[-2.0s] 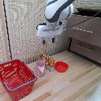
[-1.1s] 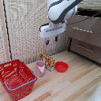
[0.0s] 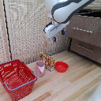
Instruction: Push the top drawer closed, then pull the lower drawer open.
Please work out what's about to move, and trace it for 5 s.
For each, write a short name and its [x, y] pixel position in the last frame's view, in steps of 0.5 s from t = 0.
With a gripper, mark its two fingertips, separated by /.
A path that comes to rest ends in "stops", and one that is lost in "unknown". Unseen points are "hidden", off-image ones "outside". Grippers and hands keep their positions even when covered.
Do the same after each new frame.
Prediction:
brown fabric top drawer: [87, 29] [87, 29] [87, 29] [87, 29] [87, 29] [87, 29] [87, 29] [87, 29] [87, 29] [89, 28] [92, 26]
gripper: [63, 34]/[56, 40] [65, 32]/[58, 39] [66, 29]/[61, 37] [68, 28]/[63, 37] [71, 28]/[67, 37] [77, 27]/[71, 36] [82, 26]/[76, 35] [86, 26]/[80, 35] [86, 28]/[82, 35] [87, 28]/[86, 30] [93, 25]/[93, 27]

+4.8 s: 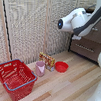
brown fabric top drawer: [90, 27] [94, 24] stops
gripper: [91, 27]/[90, 28] [96, 24]/[96, 26] [97, 24]/[96, 25] [93, 20]/[90, 29] [88, 25]/[86, 34] [86, 32]/[84, 40] [86, 39]/[83, 47] [87, 44]/[84, 51] [88, 45]/[85, 52] [87, 46]/[85, 51] [86, 47]/[86, 48]

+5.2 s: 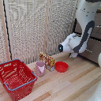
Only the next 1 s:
brown fabric lower drawer: [87, 48] [85, 49] [82, 51]
gripper: [85, 47]/[84, 48] [81, 48]/[81, 49] [76, 50]/[75, 52]

